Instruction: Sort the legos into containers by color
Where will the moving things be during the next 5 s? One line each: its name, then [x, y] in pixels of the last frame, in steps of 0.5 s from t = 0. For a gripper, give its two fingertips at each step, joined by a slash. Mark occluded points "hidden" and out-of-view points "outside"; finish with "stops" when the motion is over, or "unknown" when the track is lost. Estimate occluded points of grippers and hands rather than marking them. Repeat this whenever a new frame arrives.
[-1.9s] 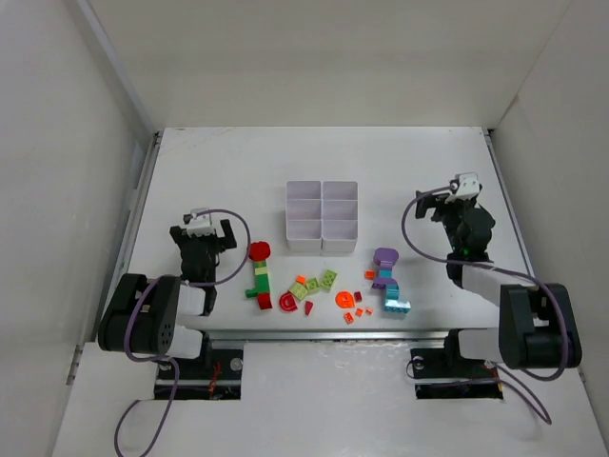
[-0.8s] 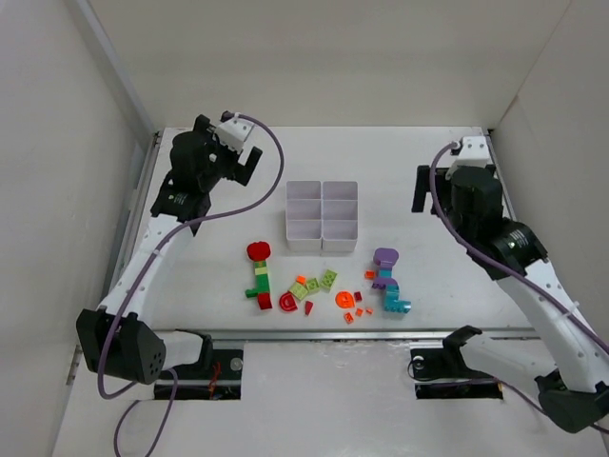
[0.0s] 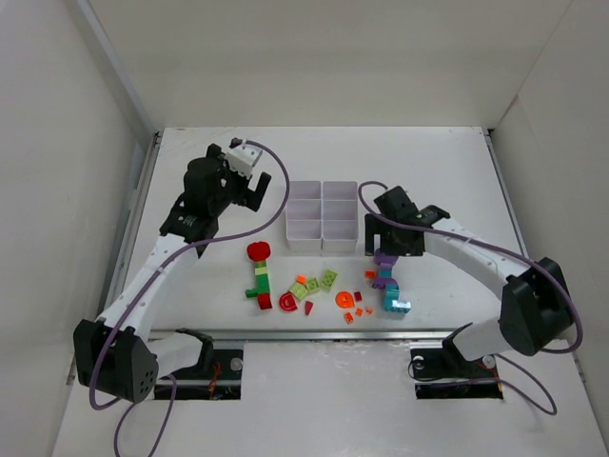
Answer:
purple oval lego: [385, 256] [386, 256] [385, 253] [398, 209] [404, 196] [405, 189] [399, 188] [389, 186] [376, 197] [366, 208] [358, 213]
flat purple studded lego: [385, 265] [386, 265] [384, 263] [396, 218] [401, 204] [398, 195] [390, 193] [381, 193] [368, 205] [356, 218] [347, 224]
teal square lego: [385, 273] [385, 273] [383, 270] [394, 225] [398, 212] [396, 203] [389, 203] [379, 204] [368, 217] [358, 231] [352, 236]
purple curved lego: [383, 283] [383, 283] [383, 280] [391, 234] [394, 221] [392, 212] [385, 212] [378, 215] [367, 228] [358, 241] [353, 247]
teal rounded lego: [392, 292] [392, 292] [389, 290] [395, 246] [398, 233] [395, 224] [387, 224] [380, 225] [372, 232] [366, 241] [362, 245]
teal long lego: [397, 306] [397, 306] [394, 304] [398, 260] [399, 247] [396, 238] [388, 237] [381, 236] [375, 240] [370, 248] [364, 252]
robot's left gripper: [231, 165]/[264, 185] [231, 165]/[265, 184] [238, 168]/[270, 190] [273, 169]/[296, 195] [309, 171]/[328, 205] [329, 162]/[349, 195] [354, 175]/[372, 205] [369, 185]/[382, 215] [347, 176]/[348, 218] [351, 187]/[346, 231] [347, 205]/[338, 243]
robot's right gripper: [370, 253]/[402, 253] [375, 254]/[400, 254] [374, 251]/[397, 251] [391, 198]/[415, 203] [395, 186]/[421, 190] [398, 173]/[423, 178] [390, 176]/[415, 179] [382, 175]/[406, 178] [369, 204]/[388, 187] [347, 225]/[358, 200] [347, 227]/[357, 200]

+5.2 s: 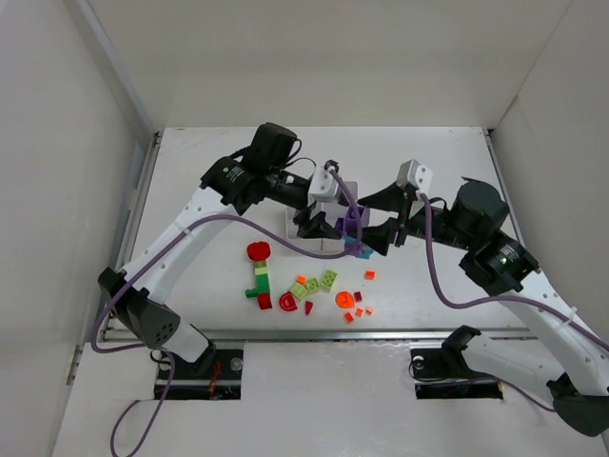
purple oval lego: [358, 213] [356, 212] [357, 206] [341, 192] [340, 205] [342, 227] [340, 235] [339, 234] hidden hidden hidden
flat purple studded lego: [347, 224] [346, 223] [342, 241] [316, 233] [303, 221] [297, 217] [299, 215] [303, 213] [308, 217] [313, 223] [313, 221]
teal square lego: [352, 237] [351, 236] [342, 253] [317, 246] [305, 232] [299, 228] [301, 227] [306, 224] [312, 228] [318, 234] [318, 234]
purple curved lego: [353, 248] [353, 247] [340, 262] [318, 254] [306, 241] [300, 237] [302, 235] [308, 233] [314, 237] [320, 244] [320, 244]
teal rounded lego: [362, 246] [362, 245] [347, 261] [322, 250] [308, 237] [302, 233] [305, 231] [312, 227] [319, 230] [327, 233] [328, 234]
teal long lego: [364, 252] [365, 249] [345, 267] [315, 252] [300, 240] [294, 237] [298, 234] [309, 230] [321, 230] [335, 231] [335, 232]
robot's left gripper: [350, 207]/[342, 237] [347, 221]/[345, 233] [333, 241]/[334, 251] [306, 235]/[309, 245] [286, 223]/[292, 232] [285, 221]/[291, 229] [287, 220]/[292, 228] [294, 215]/[297, 225] [308, 217]/[308, 229] stops
robot's right gripper: [347, 229]/[356, 201] [347, 226]/[356, 199] [345, 216]/[358, 193] [334, 191]/[355, 182] [334, 197]/[355, 195] [333, 223]/[354, 222] [327, 224]/[357, 222] [335, 227]/[358, 205] [325, 244]/[336, 210] [321, 244]/[327, 219] [321, 245]/[327, 221]

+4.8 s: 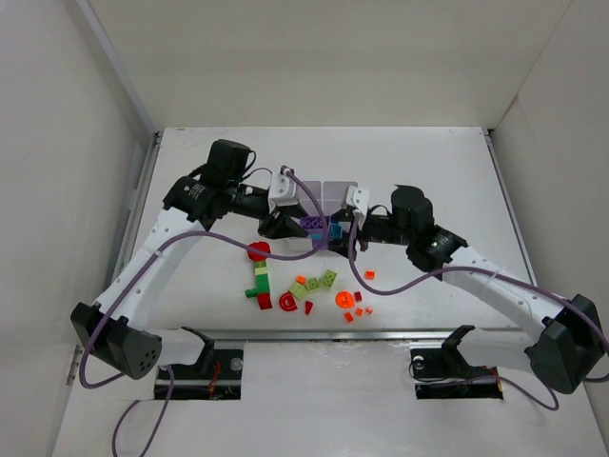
flat purple studded lego: [313, 223] [313, 218] [312, 210] [318, 212] [338, 222] [341, 228] stops
teal square lego: [318, 234] [319, 234] [324, 237] [343, 228] [384, 212] [394, 211] [395, 208] [370, 224] [347, 234] [342, 225] [337, 211]
purple curved lego: [320, 244] [320, 245] [323, 249] [340, 240] [379, 224] [388, 222] [389, 218] [366, 237] [346, 247] [340, 238] [337, 226]
teal rounded lego: [327, 233] [329, 235] [332, 241] [350, 234] [390, 221] [399, 220] [401, 217] [378, 230] [357, 238] [352, 229] [350, 216]
teal long lego: [335, 231] [336, 234] [340, 240] [358, 233] [399, 221] [407, 220] [410, 218] [387, 230] [366, 238] [362, 238] [360, 245]
robot's left gripper: [310, 221]/[309, 233] [310, 219]/[309, 231] [309, 211]/[309, 223] [305, 202]/[308, 212] [332, 225]/[335, 234] [335, 224]/[337, 235] [333, 207]/[338, 235] [346, 180]/[343, 218] [347, 214]/[333, 248] [349, 223]/[343, 243] [349, 224]/[346, 235]
robot's right gripper: [321, 244]/[327, 219] [322, 245]/[328, 222] [327, 255]/[334, 233] [349, 237]/[364, 216] [393, 226]/[417, 214] [395, 228]/[420, 216] [393, 229]/[418, 217] [367, 237]/[385, 217] [351, 250]/[363, 226] [348, 243]/[359, 220] [348, 244]/[360, 221]

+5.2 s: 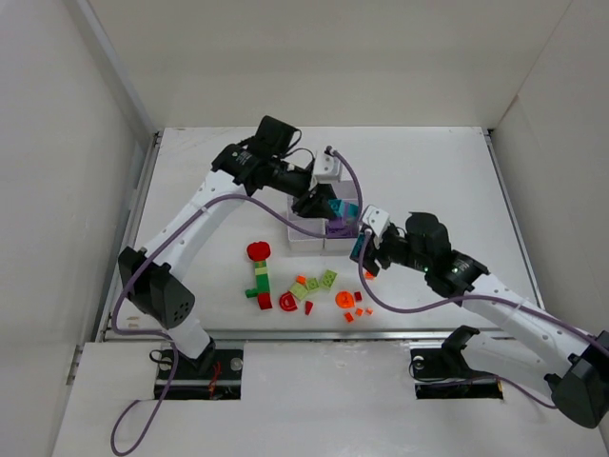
teal square lego: [335, 207] [331, 206] [309, 200] [286, 189] [282, 185] [282, 186] [291, 196] [308, 215] [312, 219] [309, 217] [304, 216]
purple curved lego: [336, 222] [334, 221] [314, 213] [294, 201] [290, 196] [291, 198] [298, 209] [311, 229] [312, 234] [313, 247] [319, 273]
teal rounded lego: [349, 211] [345, 211] [320, 201] [295, 188] [289, 182] [290, 184] [302, 196] [323, 217] [327, 225] [321, 240] [312, 269]
teal long lego: [360, 248] [363, 243] [340, 232] [315, 225] [311, 228] [309, 232] stops
lime green square lego: [312, 285] [312, 285] [312, 285] [312, 285] [312, 285] [312, 285] [312, 285] [312, 285] [312, 285] [319, 294] [333, 316]
robot's left gripper: [340, 206]/[338, 217] [335, 205]/[333, 217] [310, 196]/[312, 206] [280, 185]/[287, 195] [279, 183]/[286, 192] [280, 184]/[287, 194] [293, 198]/[297, 209] [315, 213]/[313, 224] [315, 214]/[313, 226] [315, 216]/[313, 228] [307, 218]/[308, 228]
robot's right gripper: [349, 255]/[361, 233] [352, 252]/[365, 230] [338, 228]/[351, 211] [298, 223]/[315, 215] [294, 230]/[311, 223] [290, 227]/[314, 216] [317, 232]/[334, 204] [324, 241]/[335, 206] [320, 228]/[324, 215] [318, 227]/[330, 197] [326, 221]/[343, 196]

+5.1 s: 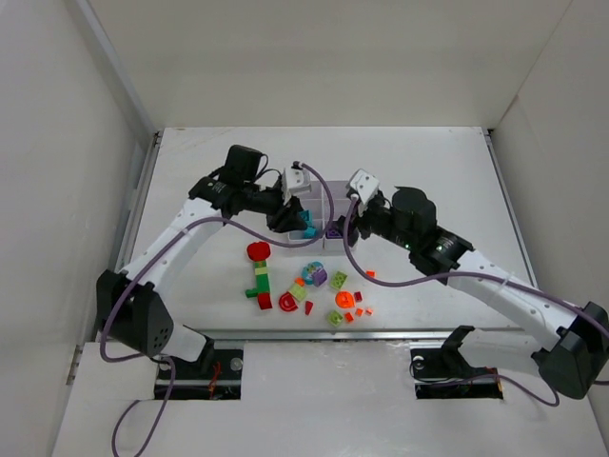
teal square lego: [304, 216] [299, 219] [299, 230] [298, 235] [298, 235] [298, 235] [298, 235] hidden hidden [298, 235] [298, 235]
purple curved lego: [320, 276] [320, 276] [320, 276] [320, 276] hidden hidden [316, 256] [311, 234] [308, 229] [318, 222] [337, 222]
teal rounded lego: [311, 272] [311, 272] [311, 272] [311, 272] [311, 272] [310, 265] [307, 254] [301, 231] [300, 226] [292, 222] [292, 226]
robot's left gripper: [306, 216]/[308, 226] [300, 217]/[304, 225] [296, 216]/[303, 234] [268, 190]/[282, 207] [254, 199]/[272, 213] [258, 201]/[275, 215] [277, 201]/[283, 229] [301, 209]/[290, 235] [303, 223]/[292, 241] [299, 223]/[292, 235] [289, 224]/[284, 235]
robot's right gripper: [329, 221]/[346, 196] [345, 222]/[367, 203] [340, 232]/[363, 211] [315, 263]/[332, 241] [308, 281]/[324, 264] [313, 276]/[320, 269] [313, 251]/[319, 242] [309, 235]/[315, 225] [303, 232]/[309, 223] [303, 227]/[309, 218] [332, 225]/[340, 218]

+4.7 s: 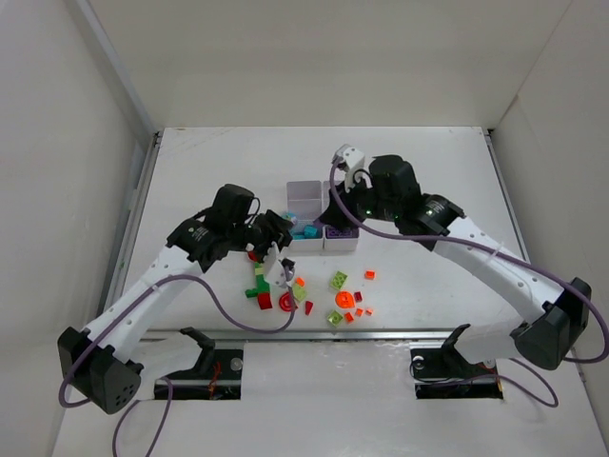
purple curved lego: [327, 218] [343, 226] [350, 225] [350, 227] stops
teal rounded lego: [288, 220] [294, 231] [298, 231] [301, 232] [304, 233] [306, 234] [300, 226] [299, 228] stops
robot's left gripper: [293, 227]/[287, 238] [291, 220]/[289, 232] [294, 226]/[295, 239] [294, 222]/[296, 234] [294, 223]/[296, 235] [303, 230]/[304, 242] [301, 220]/[304, 230] [301, 221]/[303, 231] [299, 208]/[304, 240] [254, 158]/[280, 188] [214, 188]/[251, 200]
robot's right gripper: [319, 218]/[327, 210] [337, 223]/[346, 217] [346, 218]/[357, 216] [347, 221]/[357, 218] [335, 228]/[354, 220] [335, 220]/[362, 210] [338, 204]/[367, 196] [339, 205]/[368, 196] [338, 204]/[370, 194] [364, 194]/[399, 180] [349, 210]/[383, 197]

